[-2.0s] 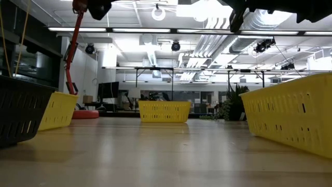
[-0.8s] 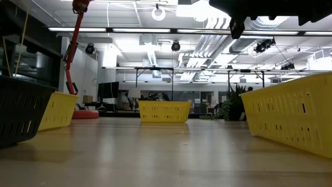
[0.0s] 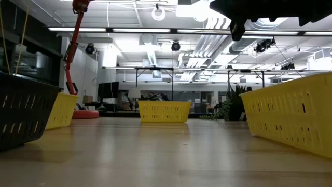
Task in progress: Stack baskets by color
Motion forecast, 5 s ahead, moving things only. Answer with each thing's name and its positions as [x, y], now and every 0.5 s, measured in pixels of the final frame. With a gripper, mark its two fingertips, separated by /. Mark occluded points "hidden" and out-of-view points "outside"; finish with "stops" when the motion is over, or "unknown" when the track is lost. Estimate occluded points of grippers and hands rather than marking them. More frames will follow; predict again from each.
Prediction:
black plastic basket: [17, 110] [20, 110] [21, 110] [21, 110] [21, 110] [34, 90] [114, 8] [174, 62] [200, 66] [213, 55] [235, 44]
robot's left gripper: outside outside outside outside outside [5, 89]/[3, 88] [112, 10]/[112, 10] [159, 50]/[159, 50] [185, 55]/[185, 55] [185, 54]/[185, 54] [191, 35]/[195, 26]
robot's right gripper: [211, 6]/[211, 6] [211, 7]/[211, 7] [211, 10]/[211, 10] [211, 12]/[211, 12] [211, 14]/[211, 14] [211, 11]/[211, 11] outside outside [220, 28]/[225, 39] [216, 61]/[223, 67] [240, 58]/[240, 58]

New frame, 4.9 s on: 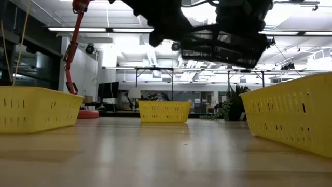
black plastic basket: [223, 47] [280, 29] [311, 13] hidden hidden [324, 92] [319, 95] hidden hidden hidden hidden
yellow plastic basket: [298, 113] [298, 113] [298, 113] [298, 113] [296, 113] [291, 113] [287, 113] stops
robot's left gripper: [192, 42]/[195, 36] outside outside outside outside stops
robot's right gripper: [232, 60]/[232, 61] [287, 41]/[287, 41] outside outside outside outside outside outside outside outside outside

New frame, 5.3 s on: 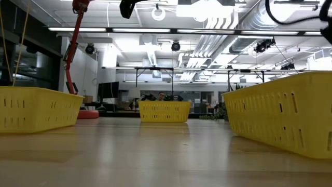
yellow plastic basket: [287, 113] [287, 113] [287, 113] [287, 113] [287, 113] [287, 113] [250, 92] [213, 71] [175, 50] [167, 73] [169, 90]
robot's right gripper: outside outside [270, 37]/[270, 37] [205, 5]/[205, 5] outside [258, 26]/[250, 43] [285, 102]/[266, 107] [260, 106]/[260, 106] [200, 65]/[200, 65] [187, 81]/[187, 81] [191, 92]/[191, 92]

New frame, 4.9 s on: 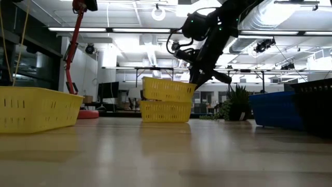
yellow plastic basket: [169, 90] [170, 92] [170, 102] [171, 109] stops
robot's left gripper: outside outside outside outside outside outside outside outside outside [71, 71]/[64, 65] [69, 103]/[60, 101]
robot's right gripper: [190, 92]/[190, 92] [191, 94]/[191, 94] [191, 94]/[191, 94] [187, 88]/[196, 92] [205, 85]/[211, 89] [210, 27]/[210, 27] outside outside outside outside outside

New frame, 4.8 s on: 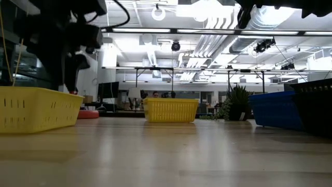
yellow plastic basket: [171, 109] [171, 109] [171, 109] [171, 109] [171, 109] [171, 109] [163, 109] stops
yellow plastic basket: [36, 109] [36, 109] [83, 91] [155, 46] [176, 66] [170, 87] [160, 86] [158, 85] [161, 92] [163, 98] [163, 98]
yellow plastic basket: [171, 112] [171, 112] [171, 112] [171, 112] [171, 112] [171, 112] [163, 112] stops
robot's left gripper: [72, 91]/[62, 85] [68, 110]/[62, 110] [91, 88]/[91, 88] [142, 51]/[142, 51] [155, 73]/[155, 73] [149, 94]/[149, 94] [139, 91]/[139, 91] [139, 89]/[139, 89] [145, 86]/[145, 86] [141, 86]/[148, 83] [150, 31]/[155, 23]
robot's right gripper: outside outside outside outside outside outside [219, 3]/[219, 3] [218, 7]/[218, 7] [218, 7]/[218, 7] [218, 8]/[218, 8] [212, 22]/[212, 22]

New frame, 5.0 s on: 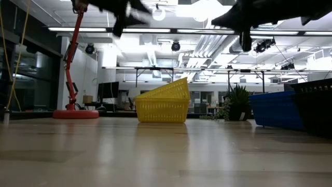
yellow plastic basket: [163, 98] [163, 98] [162, 101] [161, 107] stops
robot's left gripper: [150, 31]/[155, 23] outside outside outside outside [117, 0]/[117, 0] [91, 12]/[91, 12] [82, 32]/[82, 32] stops
robot's right gripper: [212, 22]/[212, 22] [195, 56]/[195, 56] [190, 85]/[190, 85] [187, 79]/[187, 79] [204, 42]/[204, 42] [220, 15]/[220, 15] [219, 4]/[219, 4] outside outside [261, 17]/[261, 17] [257, 52]/[257, 52]

